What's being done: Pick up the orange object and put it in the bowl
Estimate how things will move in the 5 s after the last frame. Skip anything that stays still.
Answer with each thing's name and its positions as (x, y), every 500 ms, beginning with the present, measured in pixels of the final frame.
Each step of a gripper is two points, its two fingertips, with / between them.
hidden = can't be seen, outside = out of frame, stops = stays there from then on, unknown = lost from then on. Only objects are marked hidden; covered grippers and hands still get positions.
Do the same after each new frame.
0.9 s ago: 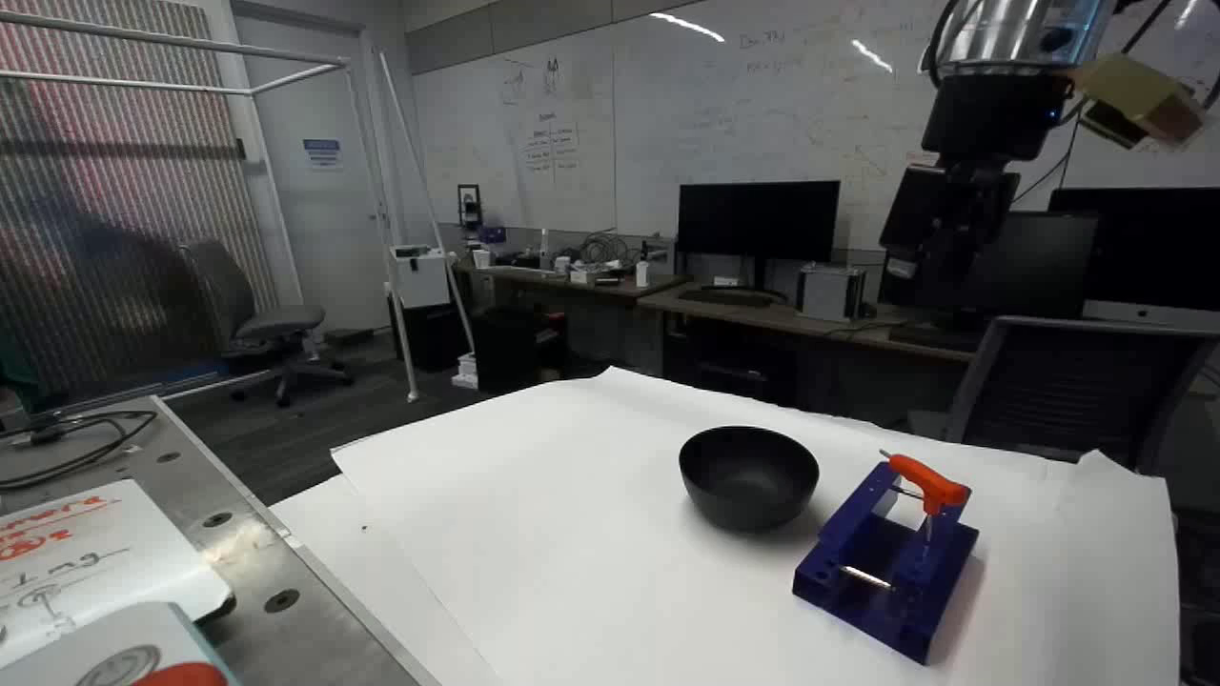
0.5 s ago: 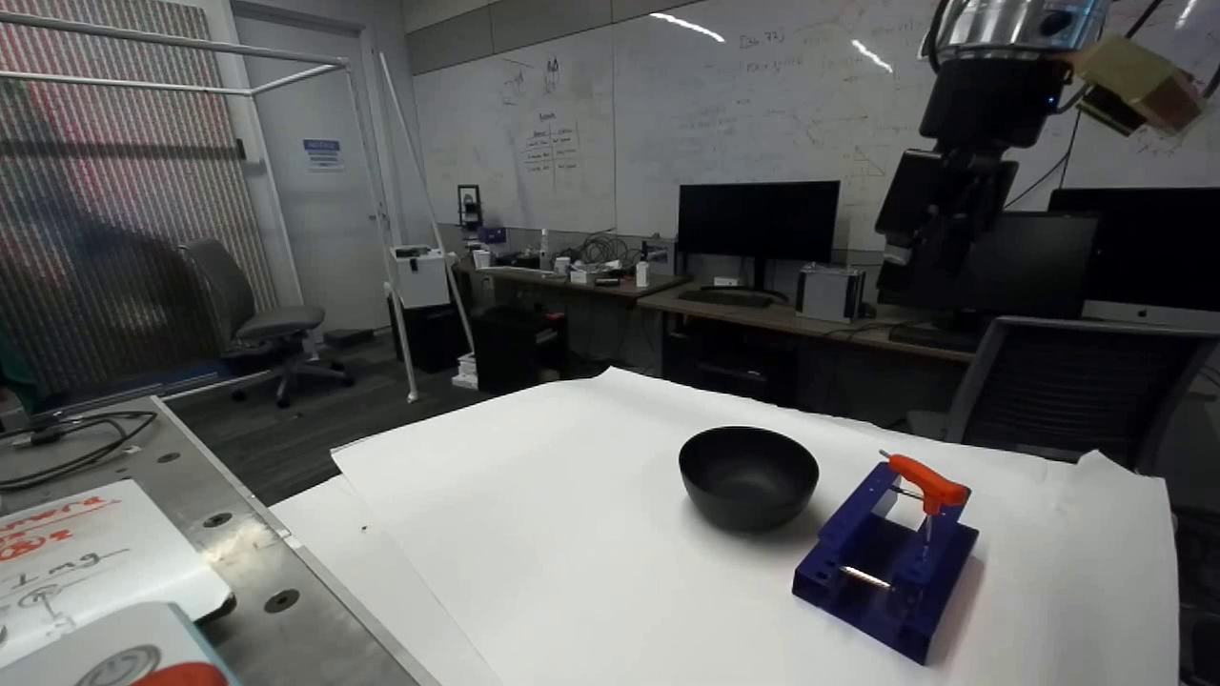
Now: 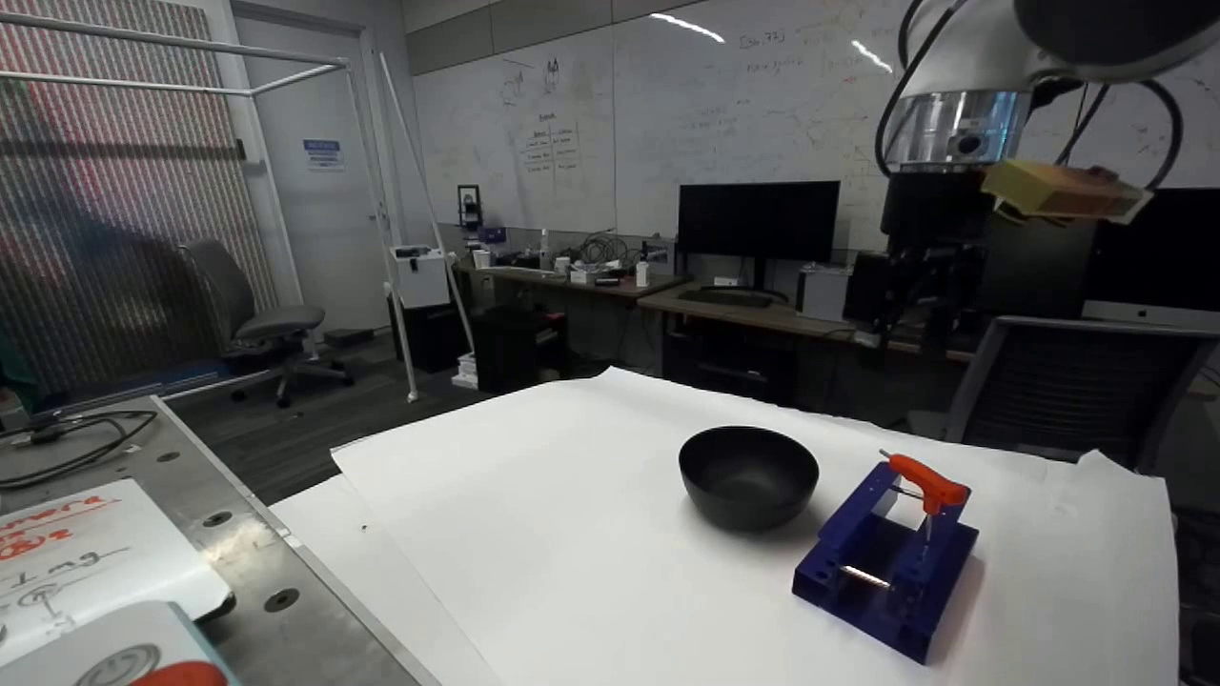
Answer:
orange T-handle hex key: (930, 490) (930, 490) (954, 494) (979, 474) (919, 392) (803, 350) (757, 384) (739, 400) (753, 396) (782, 429) (764, 494)
blue tool stand: (888, 564) (888, 564) (898, 566) (914, 571) (926, 575) stops
gripper: (929, 355)/(871, 371) (934, 438)/(877, 461) (937, 474)/(905, 490) (966, 477)/(954, 485) (895, 359)/(882, 364) (781, 328)/(767, 327) (742, 381)/(729, 378) (735, 379)/(723, 375) (756, 386)/(743, 382) (788, 410)/(773, 406) (798, 416)/(755, 400)

